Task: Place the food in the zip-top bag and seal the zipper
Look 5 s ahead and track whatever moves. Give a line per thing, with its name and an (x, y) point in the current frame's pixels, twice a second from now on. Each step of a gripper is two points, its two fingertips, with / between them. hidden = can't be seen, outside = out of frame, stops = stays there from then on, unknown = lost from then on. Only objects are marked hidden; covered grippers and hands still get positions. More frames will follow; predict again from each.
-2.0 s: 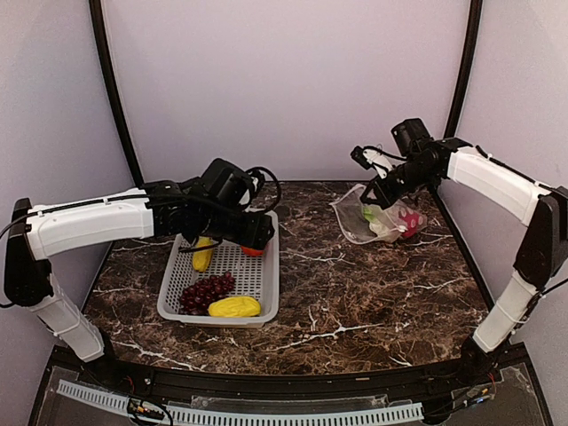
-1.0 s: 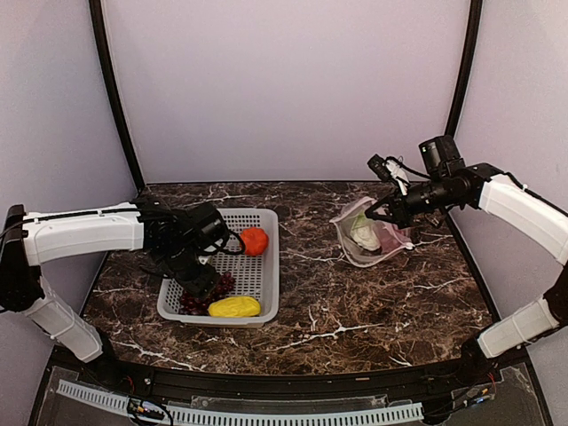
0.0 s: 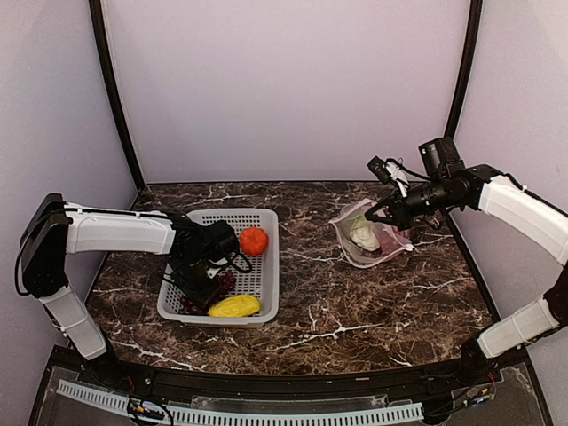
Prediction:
bunch of dark red grapes: (206, 294) (204, 292) (226, 264) (248, 236) (276, 213) (339, 224) (365, 226) stops
white and green toy cauliflower: (364, 233) (362, 233) (360, 233) (358, 233) (357, 233) (354, 236) (351, 244) (348, 250) (344, 249) (342, 247) (340, 247)
red toy fruit: (396, 234) (394, 236) (393, 237) (393, 238) (392, 239) (390, 243) (383, 250) (377, 254) (374, 254) stops
robot's left gripper: (194, 293)/(206, 303) (198, 287)/(202, 291) (203, 254)/(207, 257) (212, 208)/(215, 209) (271, 196)/(273, 197) (345, 208)/(347, 209) (368, 203)/(370, 205) (362, 214)/(364, 215) (360, 208)/(362, 209) (346, 199)/(376, 216) (342, 179)/(381, 199)
robot's right gripper: (367, 216)/(367, 216) (365, 219)/(365, 218) (364, 217)/(365, 217) (359, 208)/(360, 208) (348, 209)/(348, 209) (352, 206)/(352, 205) (359, 198)/(359, 198) (362, 196)/(363, 196) stops

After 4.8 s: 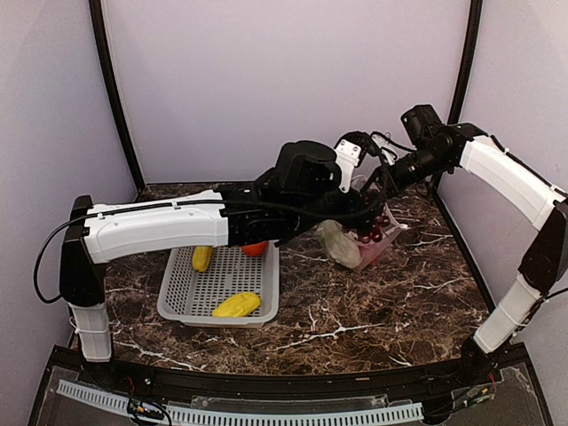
clear zip-top bag: (360, 229) (360, 233) (361, 231) (362, 230) (362, 229) (360, 231) (362, 229) (363, 229) (364, 229) (375, 220) (385, 214)
bunch of dark red grapes: (368, 223) (364, 234) (356, 212) (354, 216) (352, 220) (352, 231) (362, 231) (367, 234) (369, 236) (378, 230) (387, 231)
white and green toy cauliflower: (339, 245) (341, 249) (341, 248) (344, 249) (347, 249) (346, 244) (343, 240) (341, 237) (341, 235) (349, 235) (356, 237)
red toy fruit: (372, 253) (372, 253) (371, 251) (372, 251) (372, 251) (372, 245) (371, 244) hidden hidden (387, 217) (387, 224)
robot's left gripper: (344, 178)/(383, 198) (341, 197)/(378, 213) (344, 212)/(366, 195) (348, 208)/(364, 186) (340, 212)/(354, 194) (361, 191)/(370, 168) (329, 179)/(343, 166) (334, 241)/(346, 238) (343, 249)/(354, 244) (358, 233)/(358, 233) (379, 212)/(379, 212)
robot's right gripper: (363, 193)/(363, 193) (362, 193)/(363, 192) (365, 194)/(366, 194) (367, 200)/(367, 200) (363, 204)/(364, 204) (363, 208)/(363, 208) (372, 201)/(372, 201) (372, 200)/(373, 200) (372, 204)/(372, 204) (378, 195)/(378, 195) (396, 174)/(396, 174)

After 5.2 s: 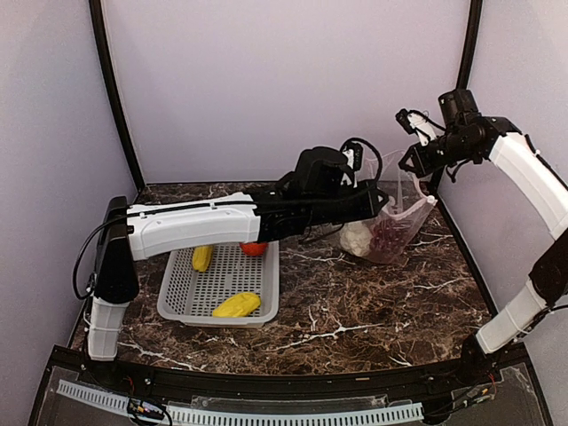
clear zip-top bag: (386, 214) (389, 200) (383, 218) (380, 230) (381, 236) (382, 234) (382, 234) (380, 230) (377, 224) (372, 223) (369, 227)
bunch of dark red grapes: (388, 234) (385, 217) (384, 237) (383, 249) (385, 253) (385, 252) (386, 252) (381, 249) (374, 245) stops
large wrinkled yellow toy food: (237, 305) (237, 305) (237, 305) (237, 305) (237, 305) (236, 306) (231, 306) (261, 278) (312, 233) (351, 205) (375, 193)
white and green toy cauliflower: (356, 238) (372, 201) (366, 219) (363, 223) (359, 225) (359, 226) (359, 226) (360, 227) (362, 227) (351, 236) (342, 241)
red toy fruit: (388, 228) (391, 207) (388, 217) (385, 223) (385, 225) (386, 225) (387, 225) (385, 227) (383, 230) (373, 236) (369, 234)
robot's left gripper: (384, 197)/(384, 197) (369, 215)/(371, 214) (359, 232)/(366, 231) (265, 238)/(291, 245) (226, 273)/(253, 288) (223, 293)/(247, 310) (225, 304)/(244, 318) (231, 277)/(249, 289) (294, 220)/(312, 229) (356, 203)/(372, 218) (380, 189)/(397, 203)
robot's right gripper: (401, 165)/(401, 164) (396, 175)/(397, 175) (386, 191)/(386, 191) (386, 204)/(386, 204) (388, 210)/(388, 210) (391, 208)/(391, 208) (392, 209)/(392, 208) (392, 209)/(393, 209) (384, 199)/(384, 199) (375, 174)/(375, 174) (373, 180)/(373, 180)

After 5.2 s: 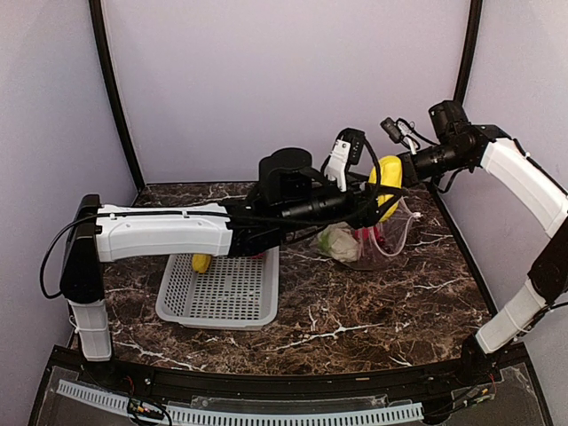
clear zip-top bag: (368, 229) (373, 222) (375, 218) (370, 220) (365, 222) (361, 224) (362, 225) (364, 222) (365, 220) (364, 223) (365, 225)
bunch of dark red grapes: (373, 248) hidden hidden (366, 246) (360, 249) (358, 252) (360, 253) (363, 251) (365, 249) (367, 251) (368, 251)
large wrinkled yellow toy food: (385, 188) (381, 201) (381, 215) (376, 217) (364, 220) (363, 215) (365, 209) (368, 215) (370, 221) (369, 225) (370, 242)
white and green toy cauliflower: (338, 243) (345, 237) (351, 232) hidden hidden (333, 243) (330, 245) (329, 243) (329, 241) (332, 243) (333, 246)
robot's left gripper: (381, 184)/(399, 193) (381, 206)/(399, 204) (378, 222)/(394, 213) (373, 230)/(387, 217) (364, 226)/(373, 207) (365, 228)/(372, 196) (371, 218)/(378, 197) (384, 214)/(394, 196) (372, 230)/(384, 208) (368, 229)/(387, 198) (371, 230)/(384, 211)
robot's right gripper: (376, 179)/(377, 179) (382, 164)/(383, 164) (377, 177)/(378, 177) (375, 174)/(375, 174) (362, 183)/(362, 183) (364, 184)/(364, 183) (366, 179)/(366, 179) (367, 172)/(367, 172) (367, 179)/(367, 179) stops

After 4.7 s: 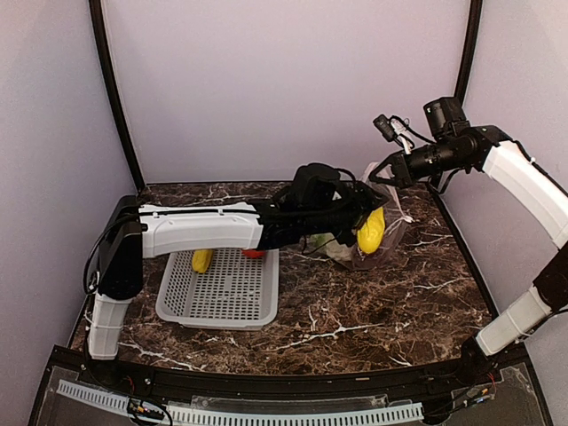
clear zip-top bag: (364, 225) (367, 224) (367, 222) (377, 217) (380, 221) (375, 223) (375, 224) (378, 226) (390, 211) (402, 209) (396, 226)
bunch of dark red grapes: (367, 254) (369, 249) (374, 250) (381, 248) (382, 249) (380, 252) (381, 253) (381, 252) (396, 234) (412, 219) (396, 237)
large wrinkled yellow toy food: (370, 228) (370, 255) (321, 354) (287, 389) (287, 381) stops
white and green toy cauliflower: (333, 246) (334, 247) (335, 246) (349, 236) (352, 239) (345, 243) (347, 243) (347, 242) (363, 229) (382, 215) (394, 218)
red toy fruit: hidden (360, 235) (356, 233) (378, 225) (378, 228) (375, 228) (376, 229) (375, 229) (392, 215) (410, 201) (423, 218)
robot's left gripper: (368, 226)/(385, 199) (365, 222)/(383, 204) (321, 172)/(358, 177) (344, 230)/(359, 247) (353, 229)/(367, 238) (345, 227)/(356, 225) (363, 226)/(363, 226) (363, 229)/(363, 229) (351, 166)/(357, 165) (324, 238)/(342, 247) (321, 319)/(334, 348)
robot's right gripper: (370, 178)/(370, 177) (369, 173)/(369, 172) (374, 172)/(374, 172) (379, 171)/(380, 171) (378, 178)/(378, 178) (373, 182)/(373, 182) (372, 185)/(373, 184) (388, 196)/(389, 196) (404, 156)/(404, 156) (405, 190)/(406, 190) (420, 209)/(426, 204)

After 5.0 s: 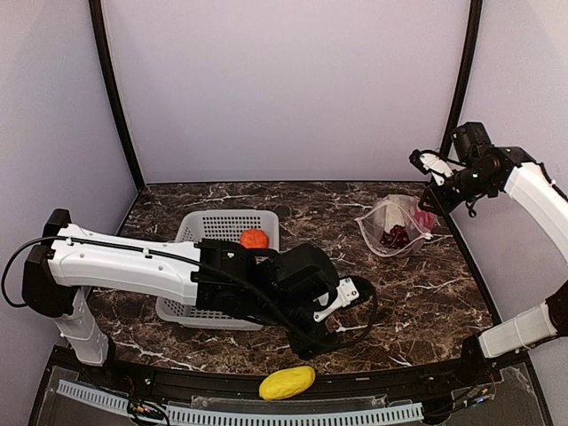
clear zip-top bag: (396, 226) (392, 228) (390, 227) (389, 228) (392, 227) (397, 237) (392, 240) (391, 240) (390, 236) (387, 235) (386, 235)
bunch of dark red grapes: (396, 237) (394, 239) (395, 238) (392, 239) (393, 245) hidden (382, 264) (381, 264) stops
large wrinkled yellow toy food: (288, 383) (288, 383) (285, 378) (319, 346) (365, 250) (391, 215) (377, 204) (391, 191) (390, 233) (403, 248) (409, 254)
white and green toy cauliflower: (394, 217) (392, 219) (392, 219) (390, 221) (392, 222) hidden (375, 247) stops
red toy fruit: (423, 217) (419, 221) (417, 222) (415, 226) (419, 235) (418, 254) (412, 265) (413, 266) stops
robot's left gripper: (324, 317)/(337, 346) (290, 346)/(303, 380) (280, 365)/(292, 393) (297, 353)/(309, 375) (353, 247)/(373, 262) (387, 209)/(407, 226) (373, 201)/(393, 215) (387, 187)/(406, 200) (381, 196)/(409, 213) (361, 162)/(394, 181) (255, 224)/(287, 244)
robot's right gripper: (420, 206)/(426, 201) (405, 225)/(414, 216) (400, 236)/(412, 223) (410, 223)/(410, 222) (409, 212)/(409, 211) (407, 211)/(408, 210) (405, 208)/(405, 208) (406, 207)/(406, 207) (411, 200)/(412, 200) (410, 197)/(410, 197) (406, 201)/(406, 201)

